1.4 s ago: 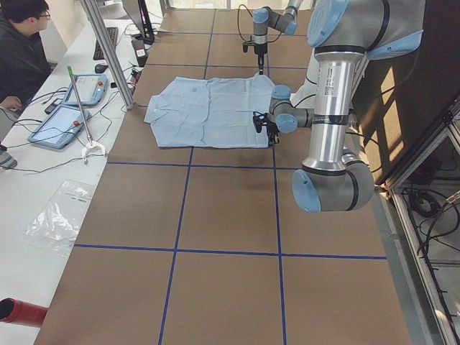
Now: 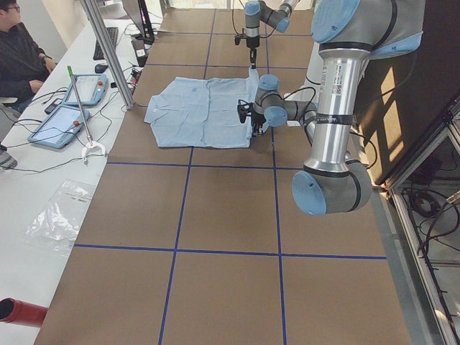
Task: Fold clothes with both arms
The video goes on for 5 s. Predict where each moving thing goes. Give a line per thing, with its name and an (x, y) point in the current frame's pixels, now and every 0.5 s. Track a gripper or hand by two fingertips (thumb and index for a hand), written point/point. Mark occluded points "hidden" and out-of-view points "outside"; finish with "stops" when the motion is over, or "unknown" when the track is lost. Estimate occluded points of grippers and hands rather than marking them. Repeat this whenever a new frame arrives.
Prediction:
light blue shirt: (204, 113) (202, 113) (200, 113) (196, 113) (191, 112) (187, 111) (183, 111) stops
robot's left gripper: (253, 136)/(253, 136) (252, 134)/(252, 134) (244, 131)/(244, 131) (226, 129)/(226, 129) (208, 123)/(208, 123) (184, 121)/(184, 121) (169, 127)/(169, 127) (162, 134)/(162, 134) (161, 133)/(161, 133) (160, 136)/(160, 126) (161, 134)/(161, 118)
robot's right gripper: (254, 69)/(254, 69) (250, 66)/(250, 66) (242, 66)/(242, 66) (225, 63)/(225, 63) (205, 57)/(205, 57) (189, 54)/(189, 54) (177, 58)/(177, 58) (176, 64)/(177, 64) (176, 66)/(176, 66) (174, 70)/(179, 65) (193, 75)/(198, 69)

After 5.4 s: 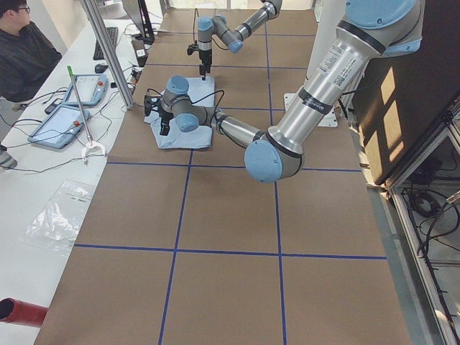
light blue shirt: (183, 113) (183, 113) (183, 113) (183, 113) (183, 113) (190, 107) (202, 97) (213, 91) (224, 89) (235, 87) (242, 86)
robot's left gripper: (162, 134)/(162, 118) (162, 135)/(162, 119) (162, 137)/(162, 120) (162, 137)/(162, 121) (162, 137)/(162, 121) (163, 137)/(162, 120) (163, 136)/(162, 120) (163, 136)/(162, 120) (164, 137)/(163, 121) (171, 133)/(171, 117) (204, 117)/(201, 102)
robot's right gripper: (204, 81)/(209, 74) (207, 82)/(210, 76) (207, 81)/(209, 78) (206, 79)/(208, 77) (207, 78)/(207, 77) (212, 72)/(212, 72) (227, 62)/(227, 62) (259, 56)/(259, 56) (288, 61)/(288, 61) (279, 62)/(278, 60) (247, 57)/(248, 53)

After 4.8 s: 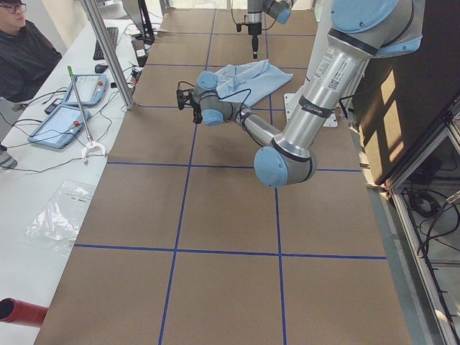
light blue shirt: (242, 86) (242, 86) (242, 86) (242, 86) (242, 86) (242, 86) (241, 86) (235, 90) (227, 97) (220, 99) (213, 101)
robot's left gripper: (194, 122)/(192, 106) (219, 117)/(215, 103) (225, 119)/(221, 107) (226, 119)/(222, 109) (227, 120)/(224, 111) (227, 118)/(225, 113) (225, 115)/(225, 115) (208, 120)/(208, 119) (179, 117)/(179, 117) (163, 110)/(163, 110) (160, 112)/(159, 105)
robot's right gripper: (256, 60)/(256, 56) (237, 55)/(238, 52) (234, 57)/(235, 53) (234, 57)/(235, 54) (234, 57)/(235, 54) (234, 57)/(236, 54) (234, 57)/(236, 54) (234, 57)/(235, 54) (233, 57)/(235, 53) stops

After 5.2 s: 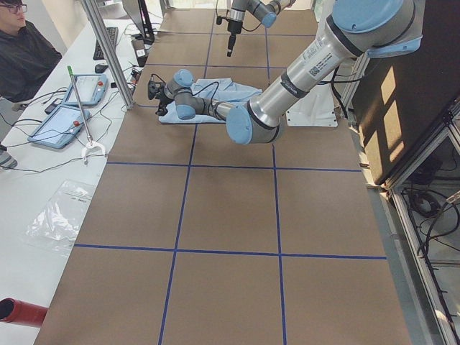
robot's left gripper: (157, 114)/(157, 100) (161, 125)/(163, 108) (171, 131)/(173, 113) (173, 135)/(175, 117) (173, 135)/(175, 117) (173, 135)/(175, 117) (173, 135)/(174, 117) (173, 132)/(175, 115) stops
robot's right gripper: (229, 57)/(230, 54) (226, 65)/(227, 60) (234, 83)/(231, 73) (243, 98)/(238, 86) (248, 102)/(241, 90) (250, 102)/(243, 90) (251, 102)/(244, 90) (246, 97)/(240, 85) (243, 87)/(237, 76) (242, 77)/(236, 66) (227, 83)/(221, 72)

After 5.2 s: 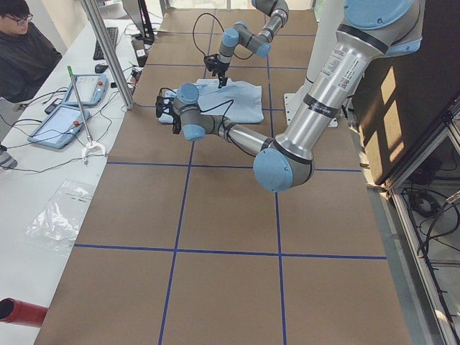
hand on the right: outside (50, 35)/(53, 42) (43, 24)/(43, 21) (41, 19)/(40, 14) (44, 21)/(46, 21) (47, 24)/(51, 28) (48, 20)/(48, 18) (48, 14)/(42, 4) (51, 15)/(47, 6) (54, 16)/(51, 8) (52, 29)/(53, 27)
robot's left gripper: (174, 130)/(175, 113) (175, 131)/(176, 113) (175, 131)/(176, 113) (175, 130)/(176, 113) (175, 130)/(177, 112) (176, 128)/(177, 110) (179, 123)/(180, 106) (216, 115)/(213, 99) (246, 115)/(241, 101) (257, 122)/(252, 109) (259, 123)/(255, 113)
robot's right gripper: (220, 88)/(214, 77) (219, 90)/(213, 79) (221, 90)/(215, 80) (222, 90)/(216, 80) (219, 85)/(213, 75) (213, 74)/(208, 64) (215, 70)/(209, 61) (222, 65)/(219, 57) (231, 65)/(229, 57) (235, 66)/(233, 59) (235, 66)/(233, 59)

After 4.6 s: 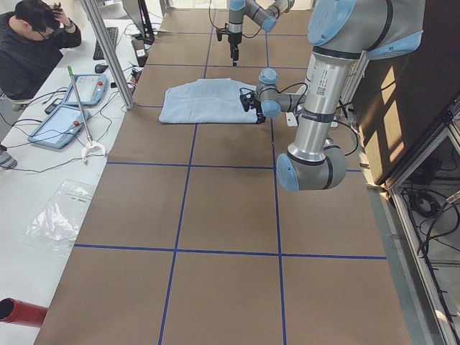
hand on the right: (54, 16)/(52, 8) (52, 31)/(54, 29) (51, 46)/(56, 50) (51, 41)/(53, 42) (51, 30)/(49, 26) (52, 18)/(45, 10) (49, 11)/(45, 4) (49, 7)/(46, 1) (48, 7)/(44, 1) (44, 6)/(39, 1) (40, 6)/(33, 1)
robot's left gripper: (257, 123)/(252, 110) (259, 123)/(255, 113) (259, 122)/(256, 115) (260, 122)/(256, 115) (261, 121)/(258, 115) (260, 121)/(258, 117) (259, 118)/(259, 118) (260, 114)/(260, 114) stops
robot's right gripper: (235, 66)/(233, 59) (235, 66)/(233, 59) (235, 66)/(233, 59) (235, 66)/(233, 59) (236, 66)/(233, 59) (236, 66)/(233, 59) (237, 67)/(236, 60) (245, 77)/(247, 69) (256, 88)/(262, 81) (257, 93)/(264, 85) (258, 94)/(264, 86)

